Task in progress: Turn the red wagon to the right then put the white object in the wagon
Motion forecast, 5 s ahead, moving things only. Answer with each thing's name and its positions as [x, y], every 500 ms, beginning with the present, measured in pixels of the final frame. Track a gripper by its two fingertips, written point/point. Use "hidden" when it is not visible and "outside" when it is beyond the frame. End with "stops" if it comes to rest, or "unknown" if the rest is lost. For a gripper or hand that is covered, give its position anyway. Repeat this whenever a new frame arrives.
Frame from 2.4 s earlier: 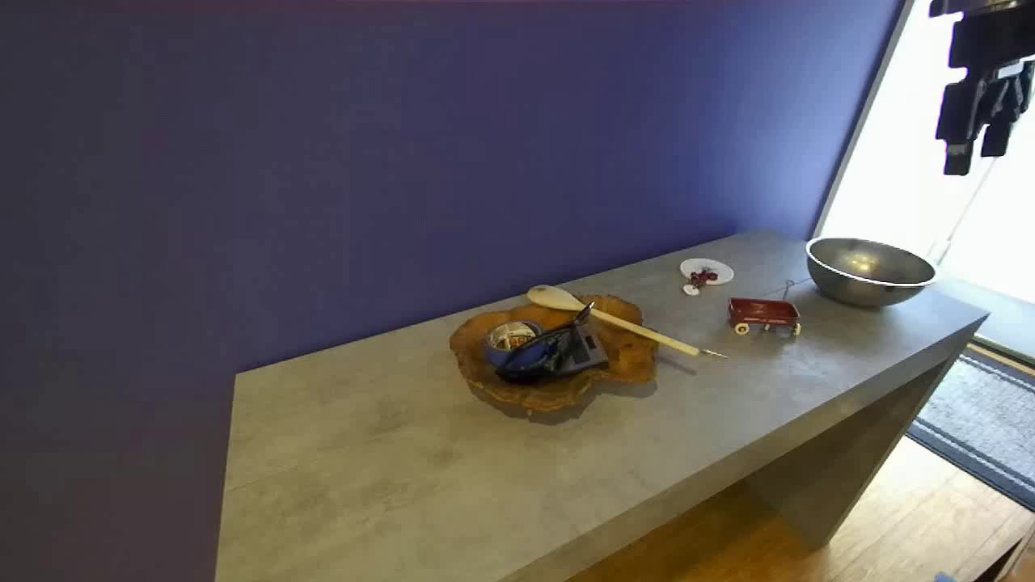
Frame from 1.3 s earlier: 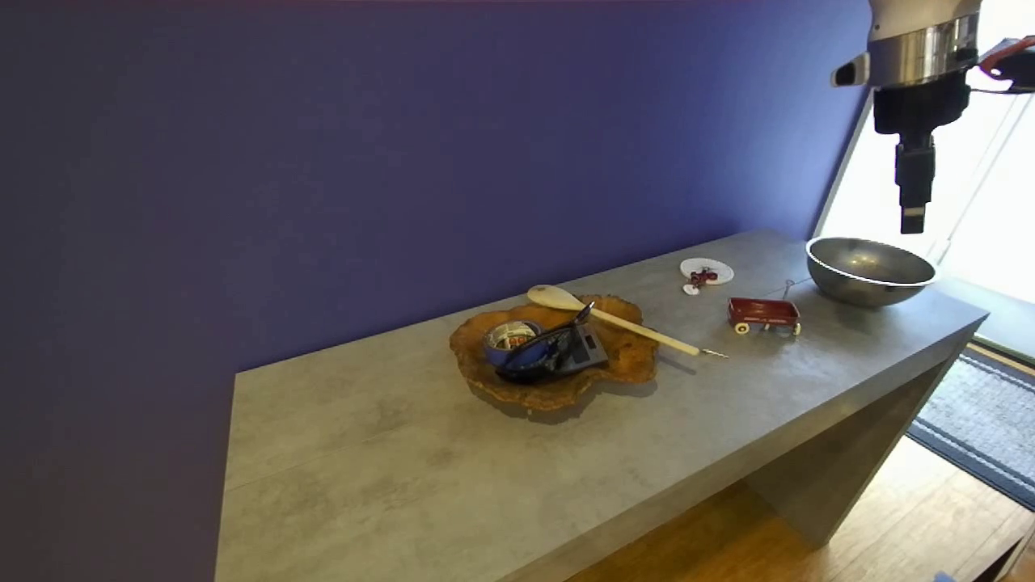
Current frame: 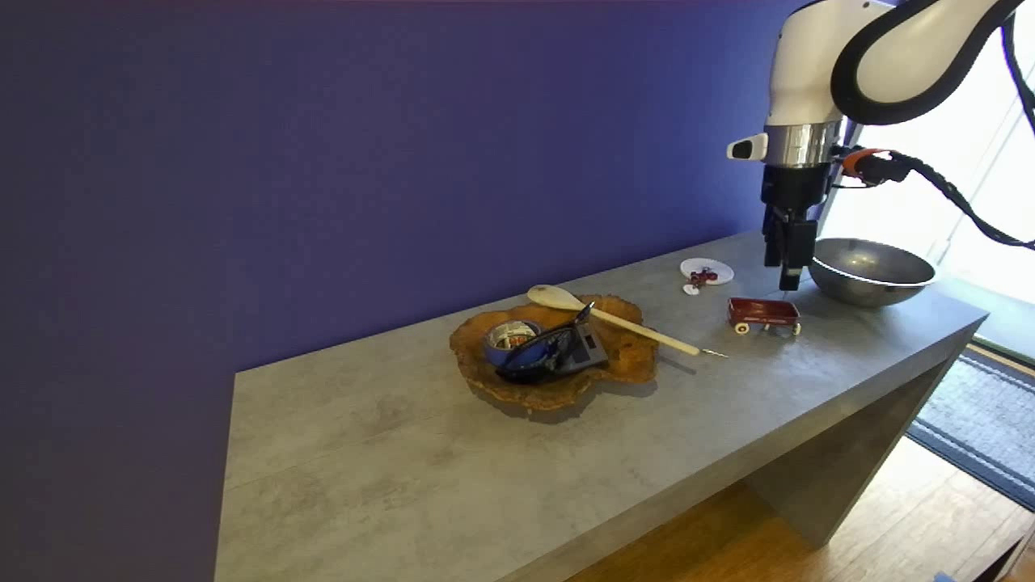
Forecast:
gripper: [773, 266]/[788, 289] [781, 271]/[772, 286] [778, 279]/[760, 295] [779, 286]/[763, 304] [776, 282]/[772, 307] [767, 285]/[769, 313] [755, 288]/[762, 318] [747, 294]/[754, 323] [746, 302]/[749, 319] [749, 293]/[748, 308] [747, 292]/[735, 302]

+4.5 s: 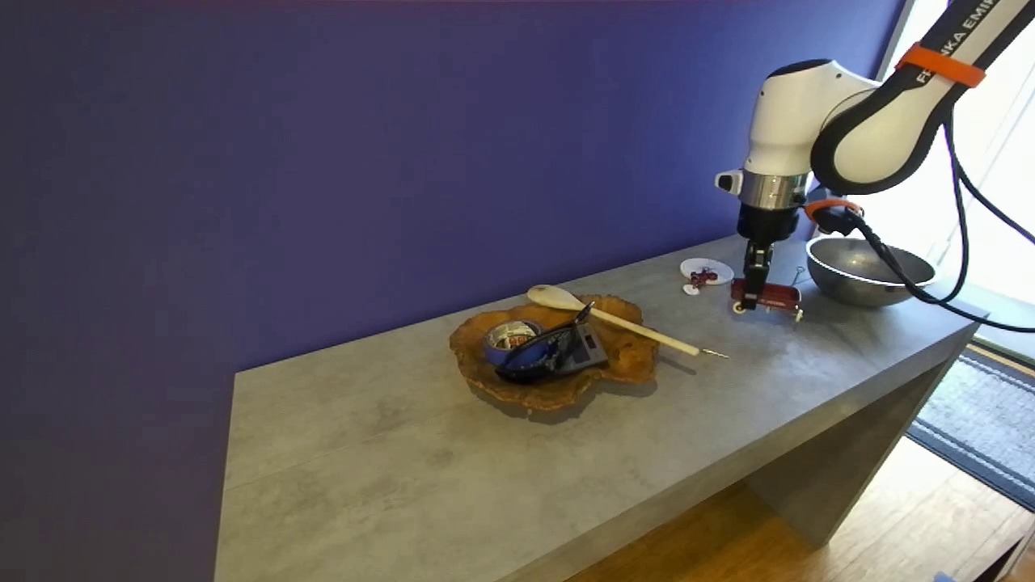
gripper: [749, 292]/[748, 308] [747, 291]/[735, 301] [759, 283]/[738, 288] [760, 289]/[735, 291] [760, 293]/[734, 295] [759, 296]/[733, 297] [766, 292]/[725, 294] [760, 283]/[719, 290] [752, 276]/[724, 295] [735, 288]/[727, 316] [729, 294]/[728, 324]

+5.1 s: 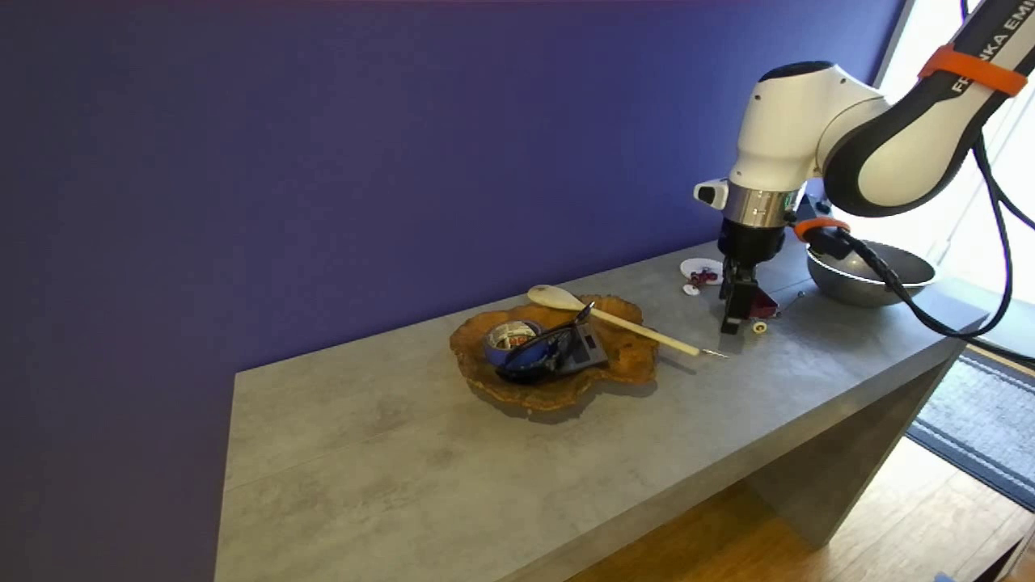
tiny white utensil: [713, 354] [713, 354] [713, 354] [713, 353] [713, 346] [709, 344] [705, 343] [706, 328] [724, 301] [743, 295] [753, 286]
gripper: [726, 300]/[728, 331] [718, 314]/[724, 347] [711, 320]/[716, 351] [709, 331]/[712, 352] [707, 334]/[710, 349] [706, 334]/[709, 349] [702, 341]/[702, 344] [701, 326]/[702, 329] [720, 299]/[720, 302] [741, 297]/[740, 299] [750, 294]/[748, 296]

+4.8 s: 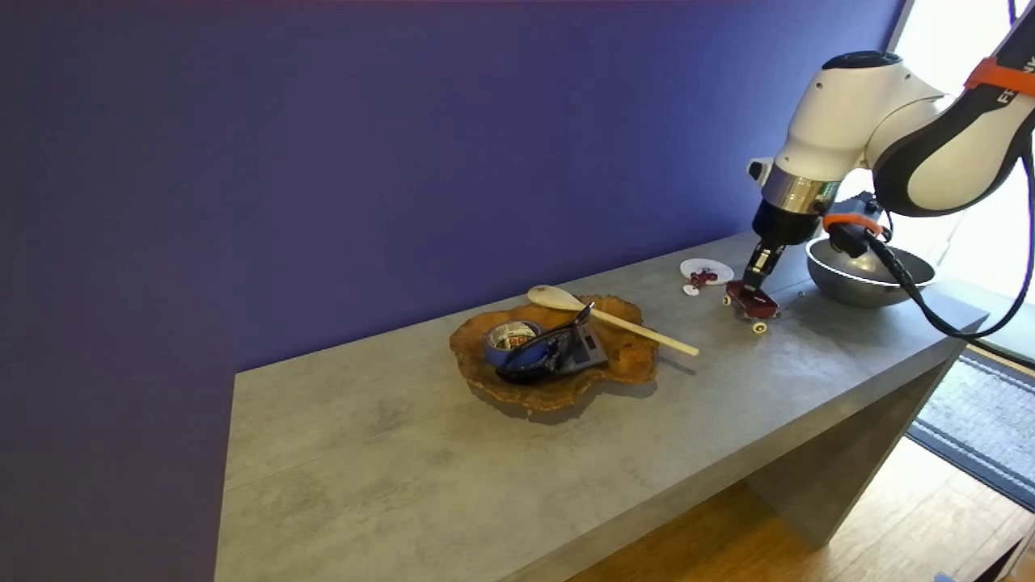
gripper: [747, 295]/[746, 297] [750, 287]/[748, 290] [751, 288]/[749, 290] [751, 290]/[749, 292] [750, 292]/[748, 294] [749, 294]/[747, 295] [754, 285]/[737, 295] [766, 267]/[736, 283] [786, 258]/[753, 275] [786, 242]/[751, 260] [797, 240]/[760, 260]

